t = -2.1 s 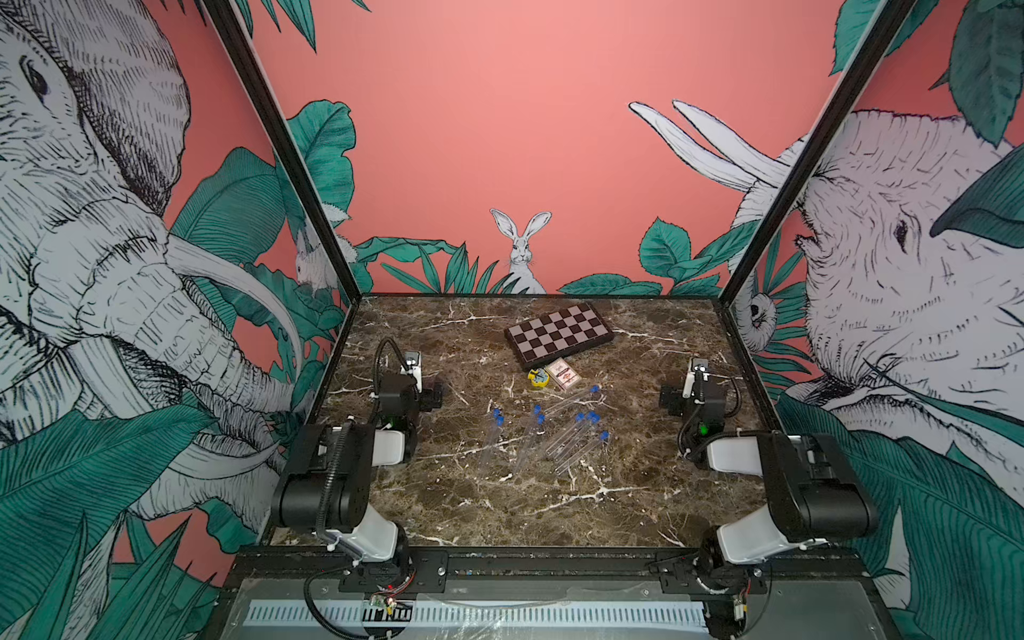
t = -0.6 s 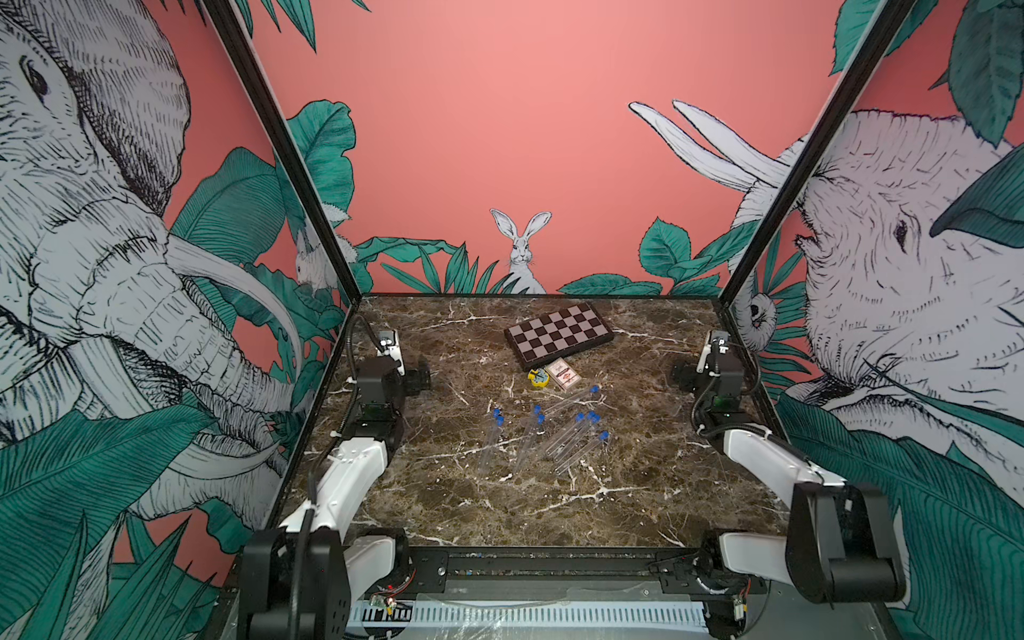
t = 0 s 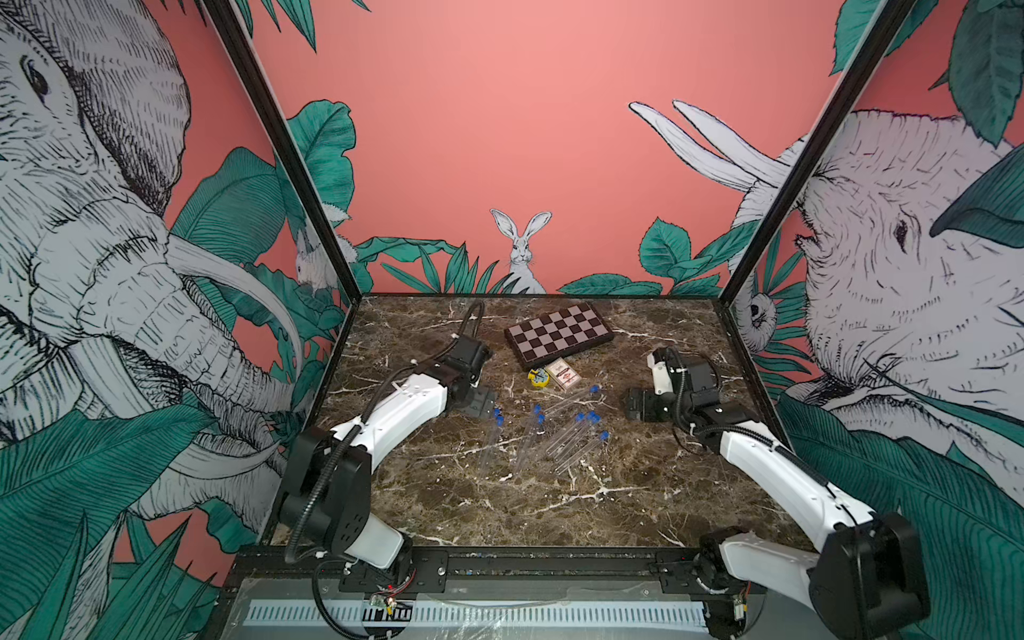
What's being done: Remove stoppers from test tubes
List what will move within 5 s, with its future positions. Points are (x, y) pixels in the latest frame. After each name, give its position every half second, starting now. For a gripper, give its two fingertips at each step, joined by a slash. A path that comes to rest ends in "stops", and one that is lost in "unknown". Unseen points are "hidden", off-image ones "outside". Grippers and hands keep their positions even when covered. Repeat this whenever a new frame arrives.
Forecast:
clear test tube: (486, 440) (486, 440) (486, 440) (486, 440) (486, 440) (488, 440) (487, 439) (506, 424) (539, 432) stops
blue stopper: (496, 413) (496, 413) hidden hidden hidden hidden hidden hidden (565, 411) stops
left gripper: (478, 411)/(491, 414) (482, 429)/(494, 432) (483, 440)/(496, 443) (482, 443)/(494, 446) (483, 445)/(494, 448) (484, 445)/(492, 448) (484, 442)/(490, 446) (500, 430)/(506, 434) (533, 438)/(538, 443) stops
right gripper: (626, 394)/(626, 413) (600, 412)/(608, 431) (587, 421)/(599, 440) (590, 419)/(600, 439) (592, 415)/(601, 435) (591, 413)/(600, 434) (582, 417)/(594, 437) (569, 422)/(584, 439) (563, 421)/(578, 435) stops

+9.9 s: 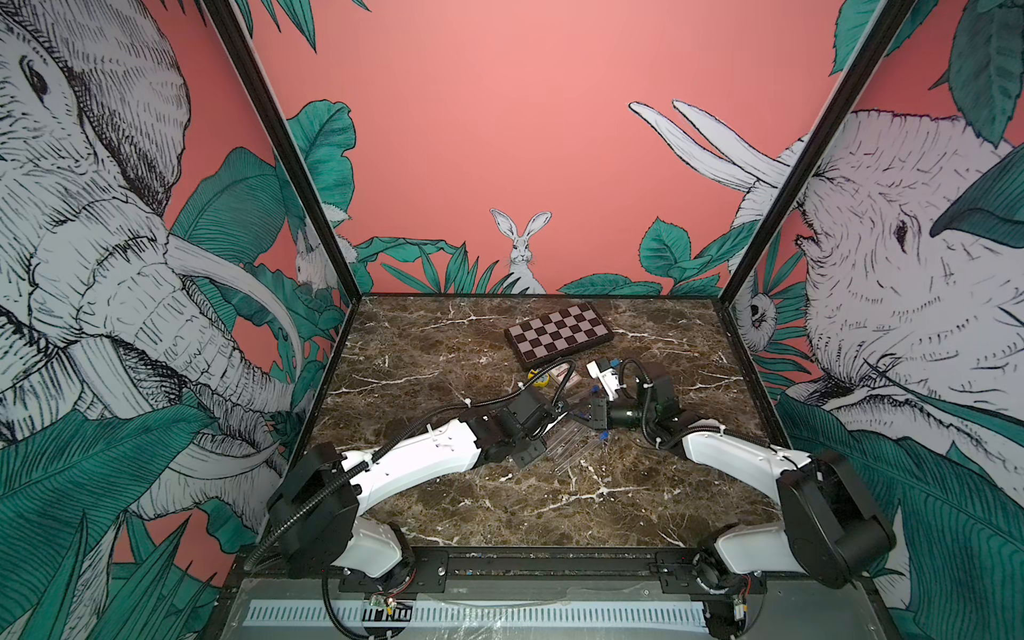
clear test tube: (539, 432) (510, 423) (469, 419) stops
blue stopper: (574, 411) (583, 417) (600, 421) (606, 422) hidden hidden hidden hidden hidden hidden hidden
left gripper: (531, 438)/(536, 443) (504, 429)/(509, 433) (466, 419)/(472, 422) (466, 422)/(472, 426) (464, 422)/(477, 427) (466, 425)/(479, 429) (468, 427)/(482, 431) (471, 432)/(486, 435) (477, 440)/(492, 443) (482, 445)/(495, 449) (486, 446)/(493, 449)
right gripper: (571, 410)/(574, 416) (579, 414)/(583, 420) (597, 419)/(600, 426) (603, 421)/(606, 427) (629, 429)/(632, 435) (631, 429)/(636, 437) (631, 428)/(638, 437) (626, 428)/(634, 438) (614, 429)/(623, 442) (593, 430)/(605, 446) (585, 428)/(598, 444)

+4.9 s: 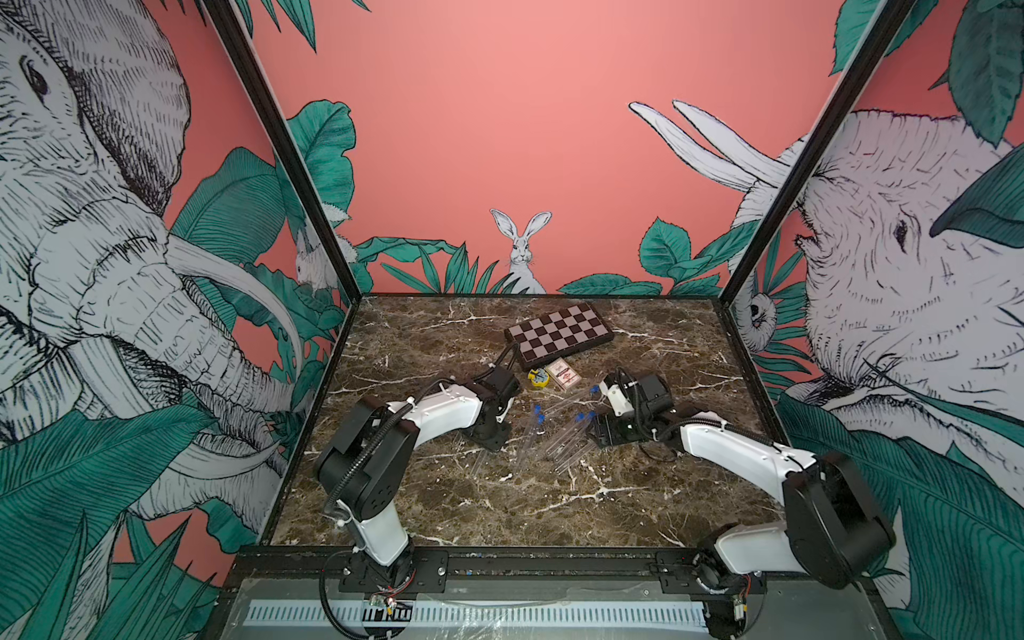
clear test tube: (488, 448) (486, 443) (525, 435) (534, 437) (536, 436) (538, 435) stops
blue stopper: hidden hidden (550, 406) (561, 409) (564, 411) (567, 412) stops
left gripper: (486, 446)/(493, 450) (485, 443)/(491, 446) (518, 440)/(525, 445) (527, 442)/(532, 446) (530, 442)/(535, 446) stops
right gripper: (587, 429)/(600, 445) (578, 424)/(592, 440) (565, 426)/(581, 440) (562, 423)/(578, 437) (562, 420)/(575, 434) (562, 417)/(572, 430) (563, 414)/(570, 426) stops

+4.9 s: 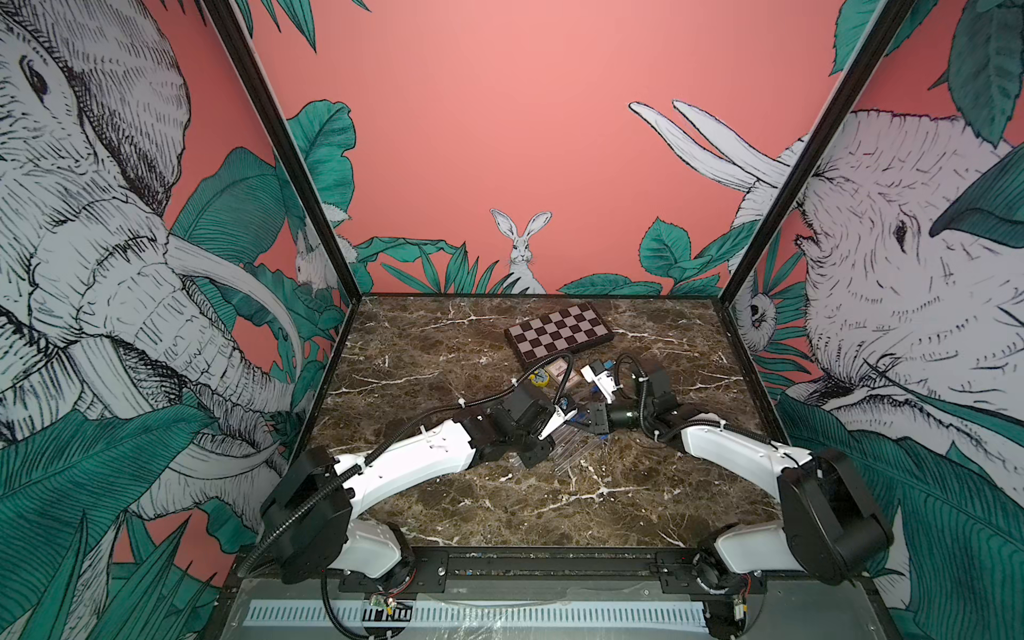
clear test tube: (544, 434) (545, 432) (546, 432) (536, 432) (513, 428) (485, 421) stops
blue stopper: (573, 413) (575, 413) (579, 413) (581, 413) (586, 415) (595, 419) (596, 417) (602, 418) hidden hidden hidden
left gripper: (536, 440)/(541, 445) (536, 439)/(541, 444) (536, 438)/(541, 443) (528, 438)/(533, 443) (508, 431)/(514, 435) (483, 419)/(490, 422) (483, 420)/(490, 423) (482, 421)/(491, 425) (487, 420)/(501, 425) (501, 430)/(515, 435) (509, 440)/(524, 444)
right gripper: (570, 411)/(573, 419) (573, 411)/(575, 418) (576, 410)/(578, 418) (578, 410)/(579, 418) (583, 412)/(585, 419) (592, 416)/(594, 422) (593, 414)/(595, 420) (599, 415)/(601, 422) (615, 420)/(618, 427) (624, 422)/(628, 429) (623, 422)/(628, 431)

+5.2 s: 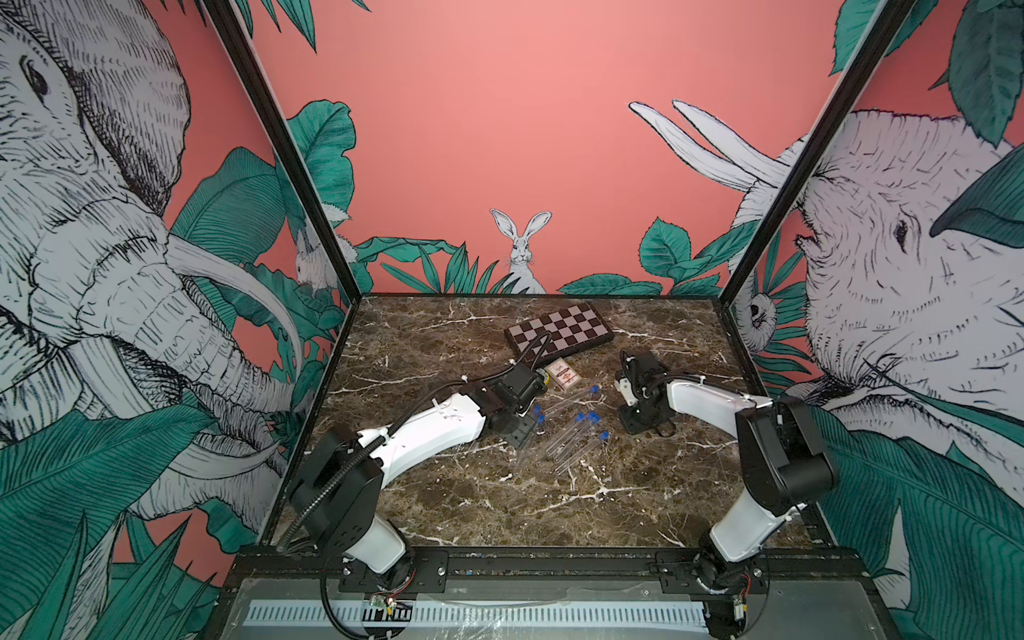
blue stopper: (538, 408) (538, 408) (538, 408) (538, 408) (538, 408) (538, 408) (538, 408) (538, 408) hidden hidden (534, 387)
right gripper: (621, 422)/(627, 432) (614, 420)/(621, 433) (607, 417)/(615, 433) (602, 416)/(610, 434) (598, 417)/(607, 434) (594, 417)/(604, 435) (592, 418)/(602, 435) (592, 418)/(602, 435) (593, 418)/(603, 435) (594, 418)/(603, 435) (581, 420)/(596, 436)

